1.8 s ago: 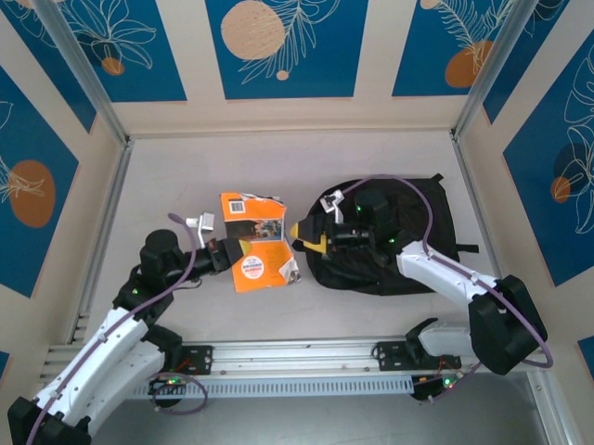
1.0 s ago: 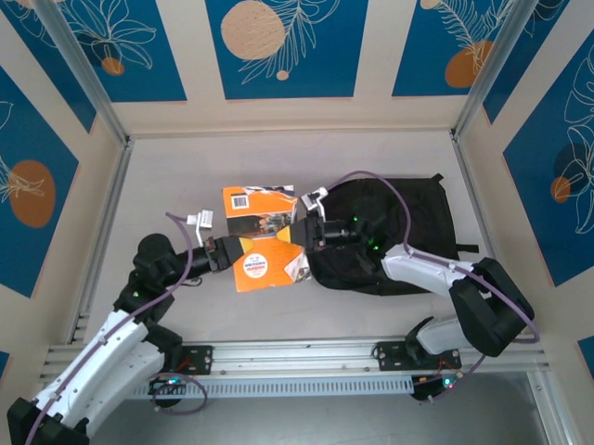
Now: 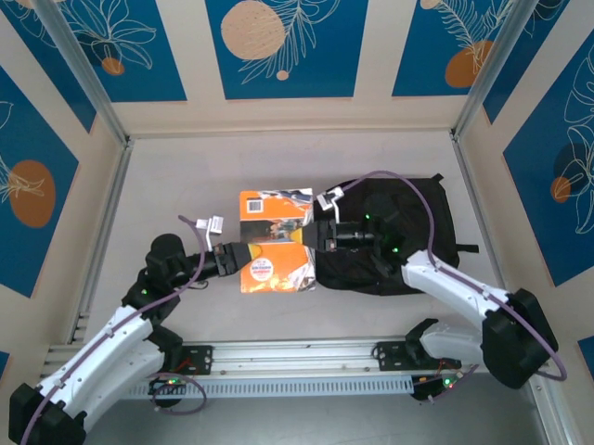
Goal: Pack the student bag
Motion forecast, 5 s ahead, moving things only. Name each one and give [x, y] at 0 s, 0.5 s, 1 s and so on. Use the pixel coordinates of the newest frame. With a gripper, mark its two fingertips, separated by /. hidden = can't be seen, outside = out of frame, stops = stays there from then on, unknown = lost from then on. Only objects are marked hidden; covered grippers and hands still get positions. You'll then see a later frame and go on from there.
orange book: [278, 241] [305, 222] [293, 221] [280, 220] [272, 224] [269, 230] [268, 237] [267, 243] [252, 246] [234, 248] [236, 248]
left gripper: [262, 249]/[258, 255] [258, 245]/[251, 261] [257, 243]/[252, 256] [257, 241]/[253, 251] [256, 241]/[253, 248] [255, 243]/[253, 248] [256, 249]/[254, 254] [256, 256]/[254, 259] [245, 258]/[244, 262] [232, 260]/[230, 263] [234, 260]/[232, 264]
right gripper: [290, 235]/[293, 239] [314, 225]/[316, 230] [302, 224]/[305, 229] [290, 223]/[293, 228] [283, 225]/[288, 234] [283, 228]/[292, 243] [302, 225]/[310, 239] [321, 221]/[329, 234] [315, 221]/[321, 234] [302, 222]/[307, 234] [316, 221]/[320, 228]

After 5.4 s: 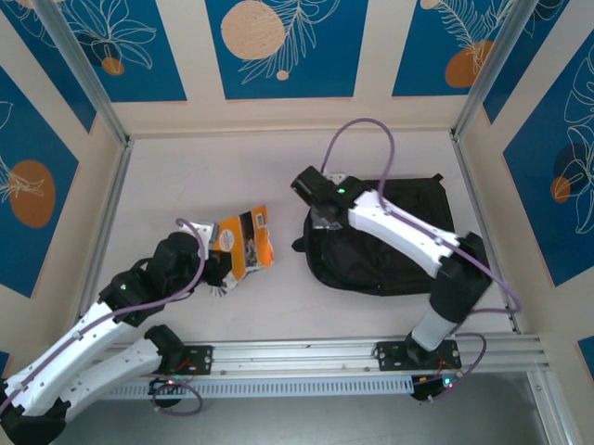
orange book: [239, 248] [267, 245] [278, 250] [284, 254] [297, 250] [308, 245] hidden hidden hidden hidden hidden
black backpack: [381, 236] [373, 237] [353, 244] [351, 242] [347, 243] [343, 245] [341, 244] [339, 244] [337, 243] stops
left gripper: [236, 261]/[234, 264] [254, 257]/[252, 261] [264, 257]/[262, 261] [268, 256]/[266, 260] [283, 249]/[281, 253] [296, 242]/[294, 246] [295, 239]/[293, 245] [294, 235]/[293, 244] [271, 231]/[270, 240] [275, 229]/[274, 240] [267, 241]/[266, 247]
right gripper: [327, 221]/[330, 224] [327, 210]/[329, 214] [326, 197]/[329, 202] [323, 195]/[325, 200] [310, 203]/[312, 208] [297, 213]/[300, 217] [296, 215]/[299, 220] [295, 218]/[299, 222] [296, 226]/[304, 235] [333, 247]/[343, 257] [351, 260]/[359, 268]

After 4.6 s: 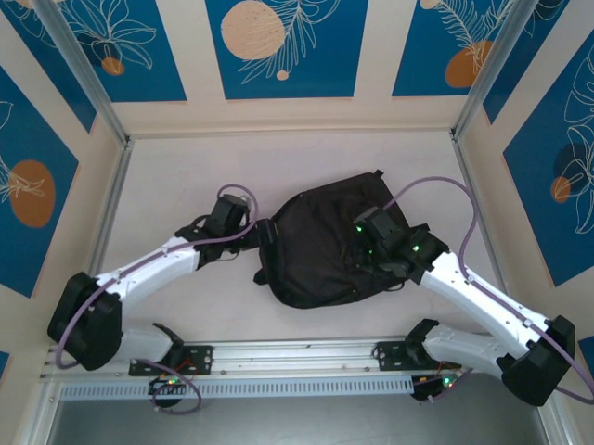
black backpack: [337, 243] [334, 243] [316, 242] [298, 240] [298, 240] [298, 240] [300, 240] [295, 243] stops
left gripper: [278, 229]/[277, 241] [265, 244]/[264, 248] [279, 268]/[276, 274] [294, 293]/[289, 300] [272, 258]/[267, 268] [250, 218]/[247, 230] [250, 222]/[248, 226] [242, 234]/[240, 238] [244, 245]/[242, 249] stops
right gripper: [343, 252]/[352, 261] [353, 262]/[361, 270] [346, 226]/[352, 233] [339, 189]/[343, 197] [346, 219]/[351, 228] [348, 248]/[355, 260] [352, 260]/[356, 265] [342, 211]/[346, 216] [324, 209]/[333, 221] [354, 251]/[359, 260] [360, 258]/[363, 264]

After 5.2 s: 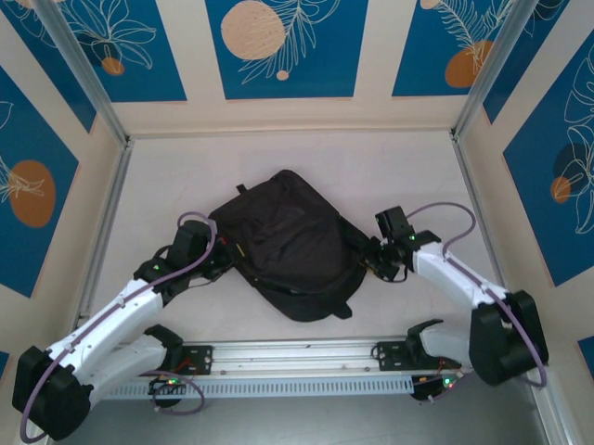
right gripper: [358, 257]/[361, 261] [352, 210]/[357, 218] [298, 253]/[312, 262] [271, 274]/[284, 279] [267, 276]/[277, 280] [263, 277]/[270, 281] [264, 289]/[270, 290] [269, 278]/[280, 284] [265, 282]/[276, 286] [259, 281]/[269, 285] [259, 283]/[267, 286]

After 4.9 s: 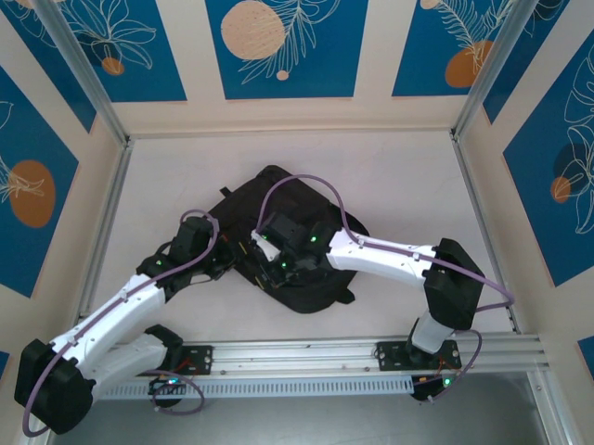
right gripper: [257, 283]/[265, 286] [268, 283]/[277, 286] [274, 284]/[282, 286] [278, 287]/[287, 288] [273, 285]/[280, 287] [267, 284]/[274, 286] [268, 282]/[274, 286] [270, 281]/[275, 285] [272, 279]/[276, 284] [280, 277]/[283, 283] [282, 268]/[285, 273]

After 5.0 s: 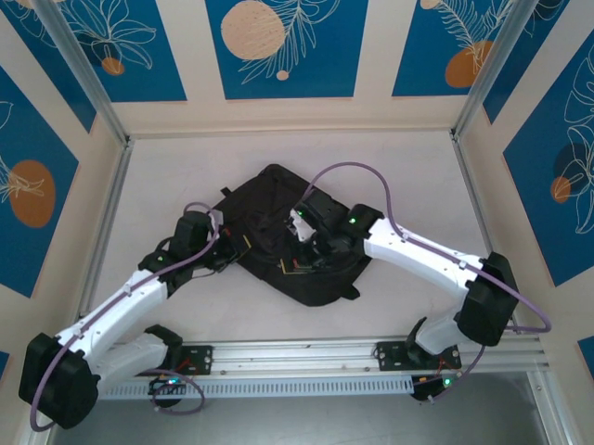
left gripper: [250, 242]/[248, 247] [247, 243]/[245, 247] [243, 239]/[241, 244] [245, 248]/[242, 253] [246, 257]/[243, 262] [247, 262]/[243, 267] [249, 256]/[244, 265] [251, 256]/[246, 264] [245, 257]/[243, 261] [242, 249]/[239, 255] [251, 246]/[245, 257]
right gripper: [282, 268]/[285, 273] [257, 276]/[259, 281] [285, 282]/[288, 287] [273, 282]/[276, 288] [261, 282]/[264, 288] [253, 282]/[257, 288] [255, 282]/[258, 289] [258, 283]/[261, 290] [268, 285]/[271, 291] [285, 284]/[288, 291] [277, 283]/[279, 289]

